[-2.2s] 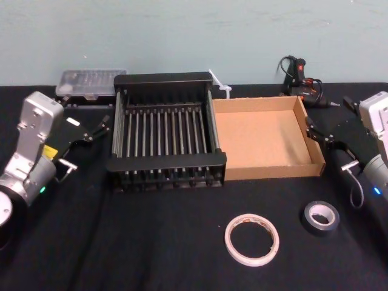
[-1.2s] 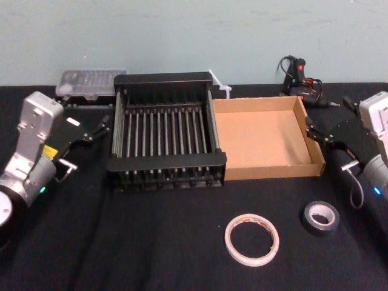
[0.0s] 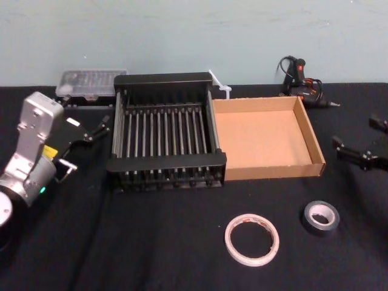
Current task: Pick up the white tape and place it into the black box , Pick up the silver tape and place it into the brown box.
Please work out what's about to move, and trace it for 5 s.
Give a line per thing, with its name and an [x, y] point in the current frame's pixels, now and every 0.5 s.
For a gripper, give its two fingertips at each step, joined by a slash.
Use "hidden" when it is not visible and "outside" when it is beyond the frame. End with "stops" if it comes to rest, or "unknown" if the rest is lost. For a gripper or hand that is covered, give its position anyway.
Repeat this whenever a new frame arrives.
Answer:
robot's right gripper: [336, 139]/[371, 122] [333, 173]/[366, 157] [329, 191]/[360, 175] [326, 207]/[356, 191] [322, 212]/[352, 196] [321, 210]/[350, 195] [320, 211]/[350, 196] [320, 211]/[350, 196] [326, 207]/[343, 198] [334, 205]/[339, 202] [334, 204]/[338, 202]

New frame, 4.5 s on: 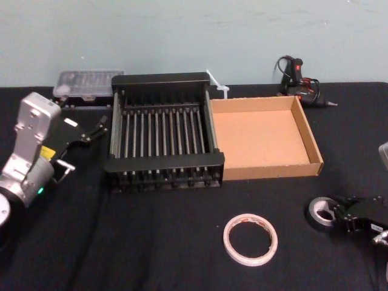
silver tape roll: [323, 214] [324, 215] [323, 191] [322, 167] [315, 148] [300, 138] [291, 134] [290, 133] [287, 146] stops
robot's right gripper: [334, 205]/[339, 202] [334, 204]/[338, 202] [334, 185]/[338, 182] [334, 154]/[339, 152] [325, 137]/[330, 135] [307, 128]/[312, 126] [300, 124]/[304, 122] [300, 124]/[305, 122] [292, 127]/[310, 119] [287, 130]/[317, 117] [287, 130]/[317, 116]

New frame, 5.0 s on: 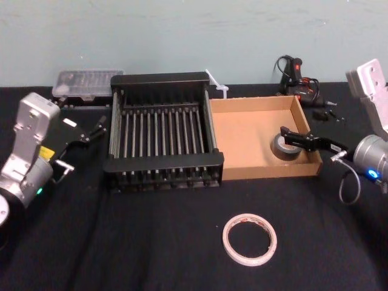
robot's right gripper: [287, 130]/[317, 116] [283, 155]/[311, 137] [269, 188]/[292, 163] [258, 215]/[276, 185] [254, 222]/[271, 193] [250, 224]/[268, 195] [248, 226]/[266, 197] [247, 229]/[264, 199] stops

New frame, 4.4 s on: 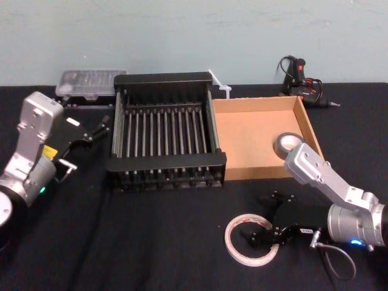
white tape roll: [251, 240] [251, 240] [251, 240] [251, 240] [250, 240] [248, 237] [252, 224] [261, 196] [266, 169] [254, 147] [231, 130]
robot's right gripper: [246, 230]/[263, 201] [246, 230]/[263, 201] [247, 228]/[261, 203] [251, 221]/[258, 209] [255, 217]/[257, 214] [255, 217]/[257, 214] [258, 204]/[261, 201] [274, 176]/[276, 173] [281, 150]/[284, 148] [271, 126]/[274, 124] [247, 108]/[250, 106]

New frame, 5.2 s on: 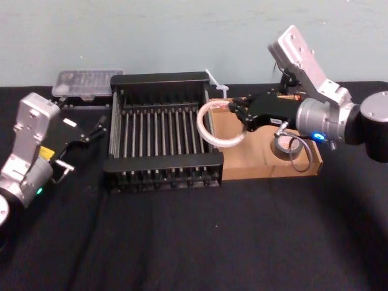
white tape roll: [222, 124] [211, 121] [200, 118] [191, 117] [189, 126] [188, 134] [187, 136] stops
robot's right gripper: [235, 105]/[237, 103] [210, 100]/[213, 98] [201, 97]/[203, 94] [200, 98]/[204, 93] [193, 104]/[208, 87] [190, 108]/[212, 84] [203, 93]/[228, 69] [251, 89]/[283, 67] [270, 120]/[303, 100] [273, 125]/[305, 107] [272, 125]/[304, 106]

